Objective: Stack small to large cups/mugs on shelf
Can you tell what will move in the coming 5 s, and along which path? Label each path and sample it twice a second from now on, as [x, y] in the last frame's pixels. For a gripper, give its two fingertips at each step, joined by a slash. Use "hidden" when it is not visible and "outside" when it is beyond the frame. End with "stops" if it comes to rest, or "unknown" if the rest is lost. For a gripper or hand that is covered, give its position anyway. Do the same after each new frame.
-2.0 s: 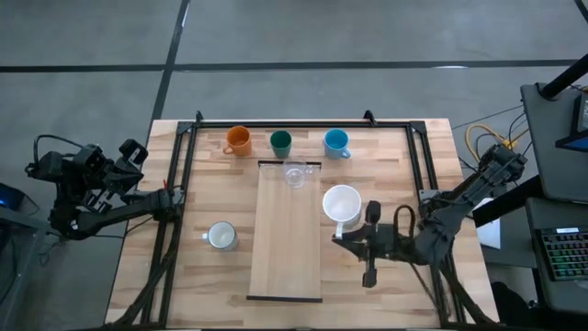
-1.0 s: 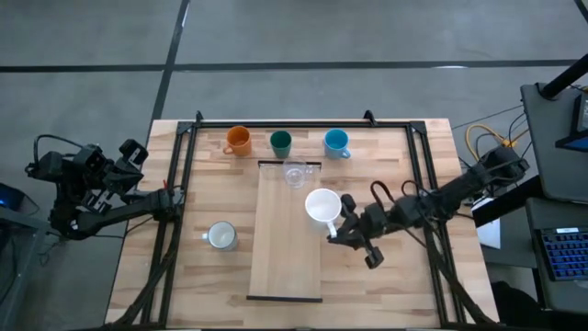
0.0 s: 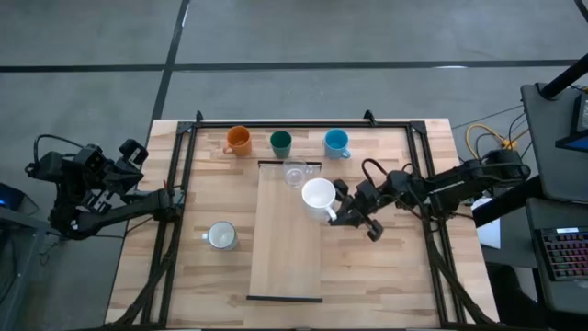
large white mug: [319, 199] [307, 203] [298, 202] [297, 201] [297, 199] [297, 199] [297, 199] [298, 200] [305, 200] [303, 196] [306, 194]
robot's right gripper: [330, 222]/[330, 222] [317, 226]/[316, 226] [308, 224]/[308, 224] [307, 220]/[306, 220] [305, 220]/[305, 220] [305, 221]/[304, 220] [305, 221]/[304, 220] [308, 225]/[305, 221] [311, 225]/[309, 222] [312, 220]/[310, 217] [312, 220]/[311, 217]

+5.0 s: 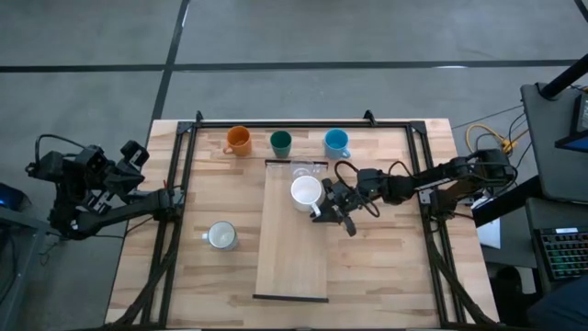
clear glass mug: [302, 171] [301, 171] [300, 171] [300, 171] [300, 171] [285, 171] stops
robot's left gripper: [142, 179]/[142, 179] [142, 179]/[141, 180] [141, 181]/[141, 182] [141, 182]/[140, 182] [141, 182]/[140, 182] [141, 181]/[141, 182] [141, 181]/[141, 182] [142, 181]/[141, 182] [147, 164]/[147, 164] [167, 135]/[167, 135] [186, 144]/[186, 144]
robot's right gripper: [312, 220]/[311, 217] [308, 220]/[307, 217] [309, 221]/[307, 218] [309, 223]/[307, 217] [316, 221]/[314, 216] [317, 209]/[316, 204] [320, 207]/[320, 203] [329, 202]/[328, 199] [353, 170]/[354, 167] [357, 154]/[359, 153] [359, 148]/[362, 147]

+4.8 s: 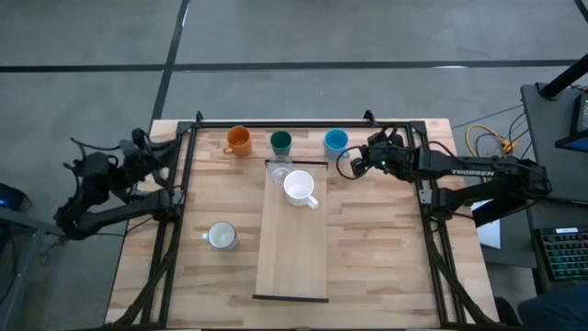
robot's left gripper: [182, 141]/[182, 141] [182, 137]/[182, 138] [201, 146]/[201, 146] [211, 164]/[211, 165] [224, 165]/[224, 165] [227, 160]/[228, 160] [225, 154]/[225, 155] [223, 150]/[223, 150] [226, 154]/[227, 154] [229, 155]/[229, 155] [224, 146]/[224, 146]
robot's right gripper: [359, 148]/[361, 147] [360, 147]/[362, 146] [354, 143]/[356, 143] [343, 154]/[345, 153] stops

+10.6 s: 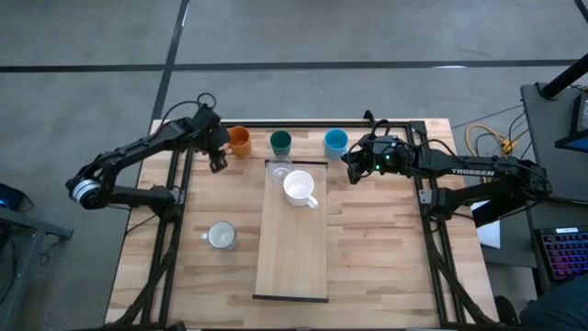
orange mug: [238, 142] [238, 142] [238, 142] [238, 142] [239, 144] [240, 145] [239, 142] [234, 131] [223, 124] [222, 132] [229, 152]
robot's left gripper: [225, 142]/[227, 149] [227, 142]/[230, 149] [229, 139]/[232, 146] [229, 142]/[232, 149] [229, 142]/[232, 149] [230, 144]/[231, 146] [229, 144]/[230, 146] [222, 132]/[223, 133] [206, 130]/[207, 131] [202, 136]/[203, 137] [208, 153]/[209, 155]

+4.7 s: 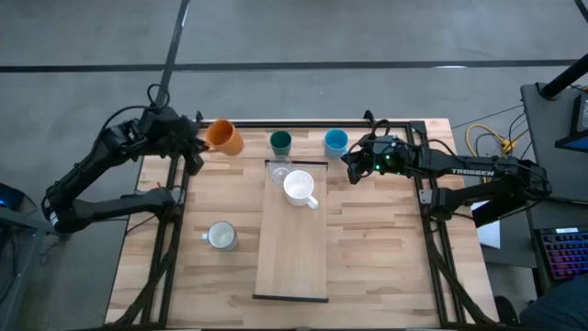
orange mug: [224, 138] [233, 161] [248, 188] [266, 205] [276, 209] stops
robot's left gripper: [204, 144]/[205, 145] [211, 162]/[211, 164] [222, 188]/[222, 190] [245, 203]/[244, 205] [255, 205]/[255, 207] [262, 206]/[262, 208] [262, 205]/[262, 208] [261, 203]/[262, 211] [243, 198]/[243, 208] [213, 150]/[217, 159] [201, 139]/[207, 146]
robot's right gripper: [341, 158]/[343, 156] [342, 160]/[344, 158] [343, 161]/[345, 159] [344, 162]/[346, 160] [346, 166]/[347, 164] [346, 167]/[348, 165] [346, 169]/[347, 167] [345, 170]/[347, 168] [345, 170]/[346, 168] [344, 140]/[346, 137] [359, 136]/[361, 135]

